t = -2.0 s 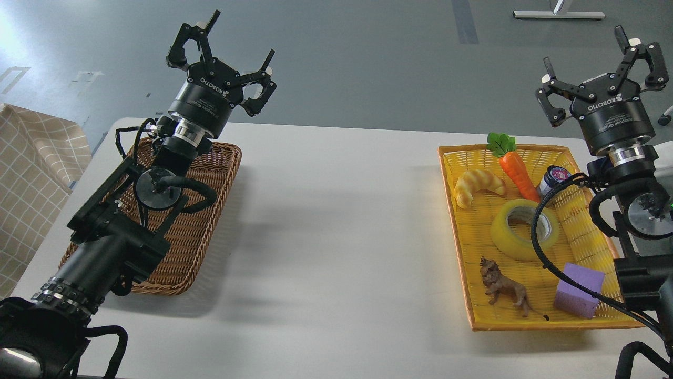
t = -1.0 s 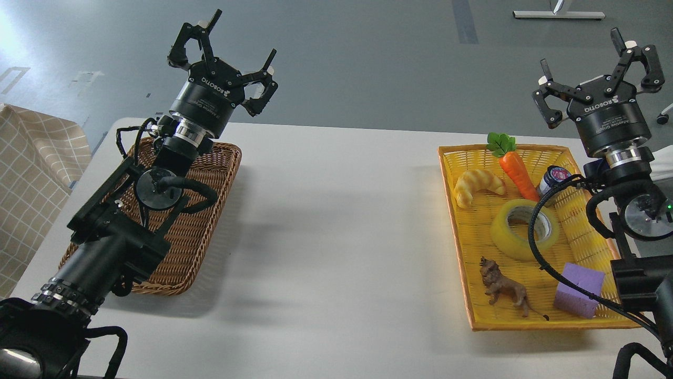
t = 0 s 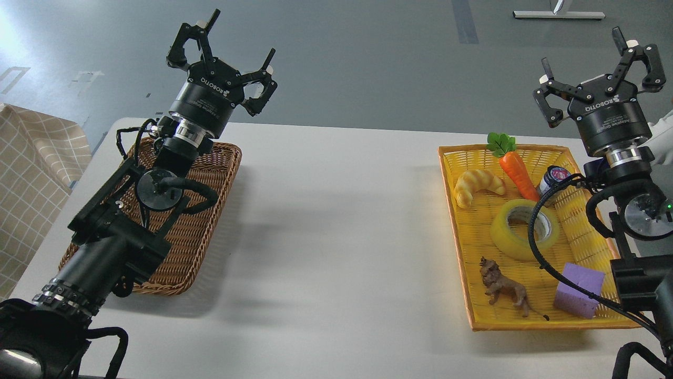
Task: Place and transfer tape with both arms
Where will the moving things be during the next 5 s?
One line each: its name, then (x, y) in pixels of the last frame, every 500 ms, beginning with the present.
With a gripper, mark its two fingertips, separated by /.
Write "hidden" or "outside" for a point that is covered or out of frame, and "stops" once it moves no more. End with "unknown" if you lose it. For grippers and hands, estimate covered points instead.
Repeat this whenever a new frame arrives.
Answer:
robot's left gripper: (217, 14)/(267, 49) (220, 14)/(269, 50) outside/(253, 33) outside/(255, 33) outside/(253, 32) outside/(252, 32) outside/(253, 33) (201, 0)/(255, 35) outside/(252, 32) outside/(251, 32) (195, 4)/(249, 37)
robot's right gripper: (613, 31)/(548, 59) (613, 32)/(547, 59) (595, 29)/(536, 67) (586, 39)/(565, 90) (559, 73)/(589, 96) (577, 123)/(621, 132) (591, 131)/(644, 127) (584, 176)/(636, 161) (543, 204)/(587, 192) (542, 223)/(585, 214) (535, 222)/(551, 218)

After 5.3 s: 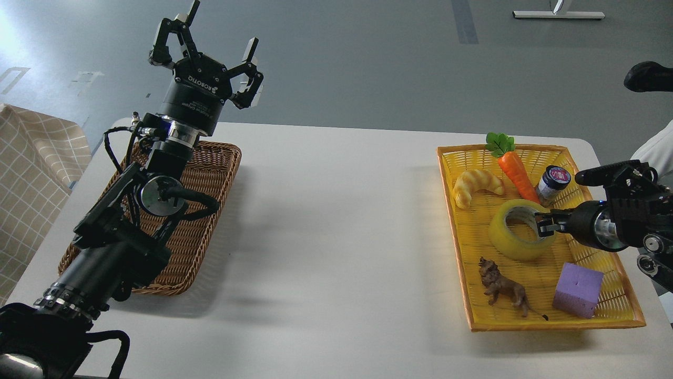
yellow tape roll: (523, 230) (515, 213) (494, 172) (436, 126) (370, 181) (343, 212) (344, 226) (348, 230) stops
robot's right gripper: (539, 217)/(545, 216) (540, 215)/(540, 215) (528, 165)/(528, 165) (443, 102)/(443, 102) (374, 157)/(374, 157) (360, 194)/(360, 194) (349, 209)/(363, 202) (340, 201)/(374, 184) (361, 121)/(398, 118) outside/(497, 42) outside

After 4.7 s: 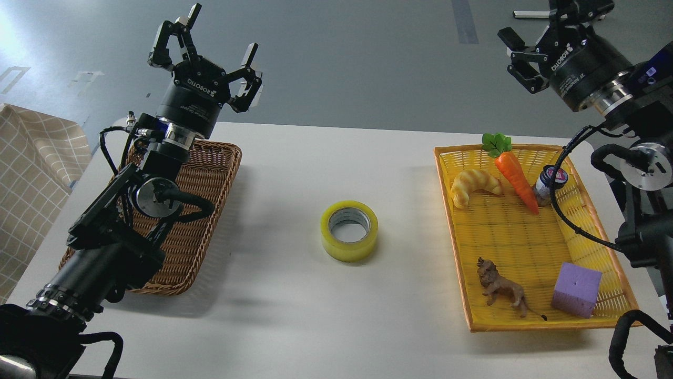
yellow tape roll: (349, 231) (349, 231) (349, 231) (349, 231) (349, 231) (349, 231) (349, 231) (349, 231) (349, 231) (349, 229) (352, 212)
robot's left gripper: (197, 7)/(249, 43) (203, 4)/(249, 45) outside/(268, 36) (308, 91)/(287, 98) (317, 149)/(284, 133) (337, 192)/(308, 162) (349, 200)/(319, 173) (352, 212)/(321, 187) (351, 220)/(329, 202) (339, 213)/(339, 213) (340, 194)/(340, 194)
robot's right gripper: outside/(508, 20) outside/(521, 20) outside/(523, 29) (591, 8)/(523, 45) (605, 47)/(539, 78) (603, 73)/(541, 101) (600, 81)/(539, 108) (598, 82)/(537, 109) stops

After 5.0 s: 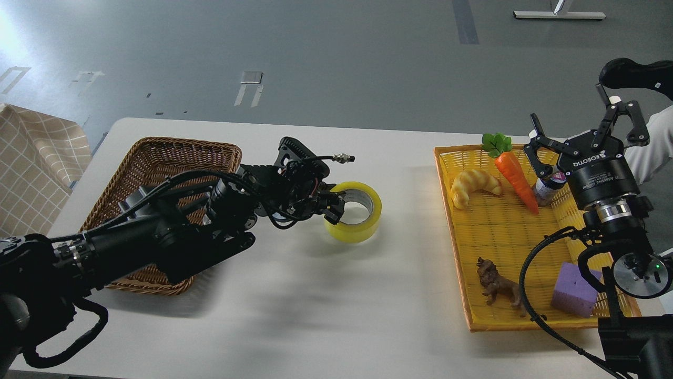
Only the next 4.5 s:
yellow tape roll: (352, 212) (305, 140) (222, 132) (169, 166) (156, 201) (156, 211) (160, 215) stops
robot's left gripper: (340, 192)/(340, 192) (289, 120)/(289, 120) (209, 112)/(209, 112) (147, 152)/(147, 152) (138, 183)/(138, 183) (137, 195)/(137, 195) (148, 202)/(134, 198) (153, 199)/(123, 191) (147, 40)/(121, 59) outside
robot's right gripper: (598, 87)/(537, 114) (597, 90)/(537, 117) (596, 92)/(536, 119) (595, 94)/(536, 120) (595, 94)/(536, 120) (594, 95)/(535, 121) (594, 95)/(535, 121) (594, 95)/(535, 121) (595, 92)/(535, 119) (604, 62)/(540, 91)

